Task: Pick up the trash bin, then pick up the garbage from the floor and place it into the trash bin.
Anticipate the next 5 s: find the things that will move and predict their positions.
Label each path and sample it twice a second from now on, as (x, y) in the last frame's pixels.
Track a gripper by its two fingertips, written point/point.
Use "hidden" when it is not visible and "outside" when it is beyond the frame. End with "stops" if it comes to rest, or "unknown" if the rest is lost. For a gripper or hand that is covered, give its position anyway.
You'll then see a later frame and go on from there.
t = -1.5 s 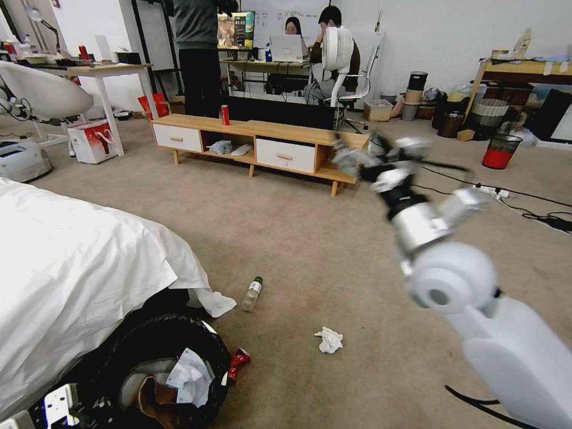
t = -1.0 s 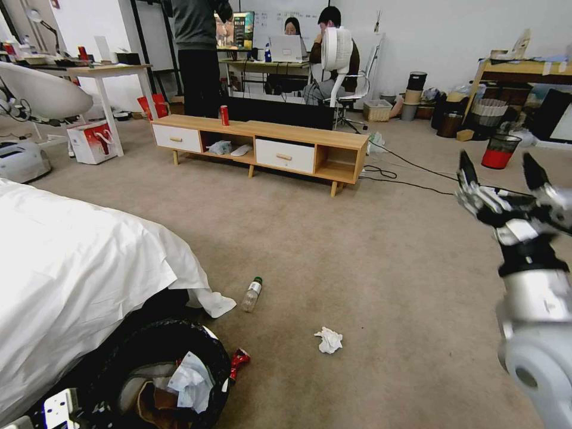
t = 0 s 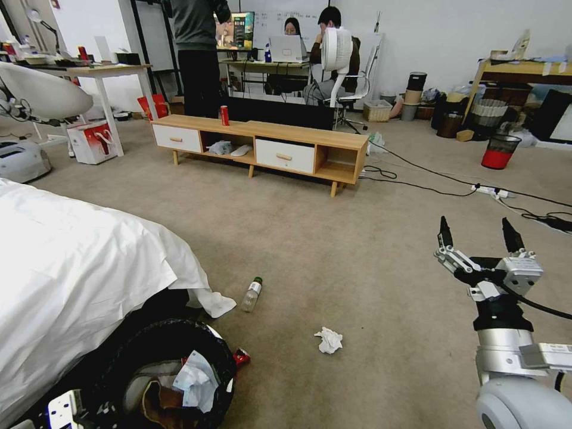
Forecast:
crumpled white tissue: (329, 340) (329, 340) (329, 340) (329, 340) (320, 338) (296, 337) (282, 336) (282, 336) (282, 336) (281, 341) (281, 344)
robot's right gripper: (506, 225)/(445, 222) (483, 227)/(427, 227) (474, 229)/(418, 232) (471, 230)/(416, 233) (464, 233)/(411, 237) (461, 234)/(408, 237) (460, 234)/(408, 237) (458, 236)/(406, 239) (457, 237)/(405, 241) (454, 238)/(403, 242) (449, 238)/(399, 243)

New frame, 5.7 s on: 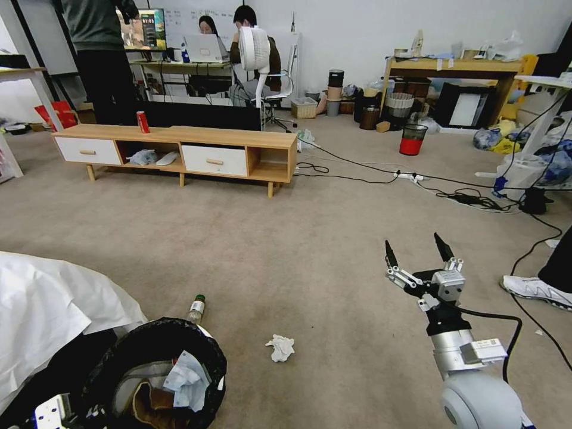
robot's right gripper: (437, 239)/(388, 245) (409, 260)/(368, 261) (371, 319)/(336, 315) (344, 346)/(311, 343) (316, 341)/(285, 338) (313, 339)/(283, 336) (307, 341)/(278, 339) (302, 342)/(274, 341) (293, 344)/(266, 343) (290, 349)/(264, 349) (297, 349)/(270, 349)

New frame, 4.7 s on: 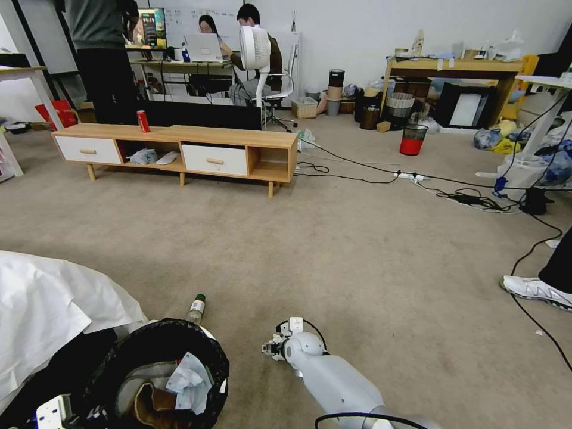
trash bin with black liner: (156, 383) (156, 383) (156, 383) (158, 381) (160, 379) (161, 378) (163, 378) (168, 375) (168, 372) (168, 369) (168, 367)
crumpled white tissue: (281, 348) (281, 348) (281, 348) (282, 347) (283, 346) (276, 346) (259, 333) (252, 285) (214, 264) (185, 297) (174, 342)
robot's left gripper: (106, 402)/(107, 402) (107, 402)/(107, 402) (107, 402)/(107, 402) (108, 401)/(109, 401) (110, 398)/(111, 398) (111, 397)/(112, 396) (113, 398)/(114, 398) (121, 395)/(122, 395) (121, 391)/(122, 391) (122, 384)/(123, 384) (122, 379)/(122, 378)
robot's right gripper: (292, 349)/(265, 349) (300, 347)/(273, 348) (303, 347)/(276, 349) (301, 349)/(279, 353) (297, 351)/(287, 353) (281, 355)/(281, 355) (266, 350)/(266, 350) (268, 284)/(268, 284) (238, 249)/(238, 249) (187, 315)/(187, 315) (191, 357)/(191, 358)

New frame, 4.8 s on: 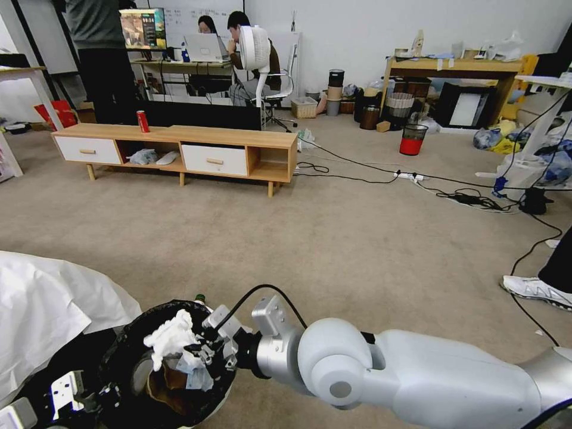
crumpled white tissue: (172, 338) (177, 347) (183, 357) (186, 360) (189, 360) (193, 353) (179, 356) (168, 360) stops
robot's left gripper: (122, 380)/(122, 380) (123, 377)/(123, 377) (124, 378)/(124, 377) (124, 379)/(125, 378) (125, 380)/(125, 380) (126, 381)/(126, 381) (118, 386)/(118, 386) (117, 388)/(118, 388) (115, 390)/(116, 390) (115, 391)/(116, 391) (107, 398)/(108, 398)
robot's right gripper: (189, 348)/(189, 348) (192, 368)/(191, 368) (198, 366)/(198, 367) (202, 362)/(195, 369) (210, 350)/(184, 376) (215, 336)/(178, 370) (246, 296)/(210, 318) (254, 276)/(216, 292) (247, 242)/(208, 251) (279, 172)/(244, 171) (379, 169)/(341, 175)

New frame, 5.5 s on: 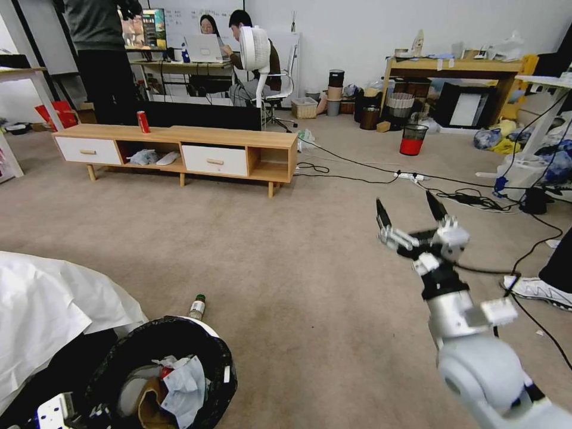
trash bin with black liner: (162, 381) (162, 384) (158, 389) (154, 391) (151, 392) (149, 390) stops
crumpled white tissue: (169, 365) (168, 367) (164, 373) (160, 376) (158, 376) stops
robot's left gripper: (109, 400)/(109, 399) (108, 403)/(109, 403) (104, 411)/(104, 410) (99, 413)/(99, 413) (98, 415)/(98, 414) stops
robot's right gripper: (431, 204)/(380, 212) (439, 239)/(387, 248) (434, 240)/(383, 249) (420, 247)/(372, 257) (415, 250)/(368, 260) (412, 249)/(366, 259) (406, 250)/(361, 261) (399, 252)/(355, 263) (397, 250)/(353, 262) stops

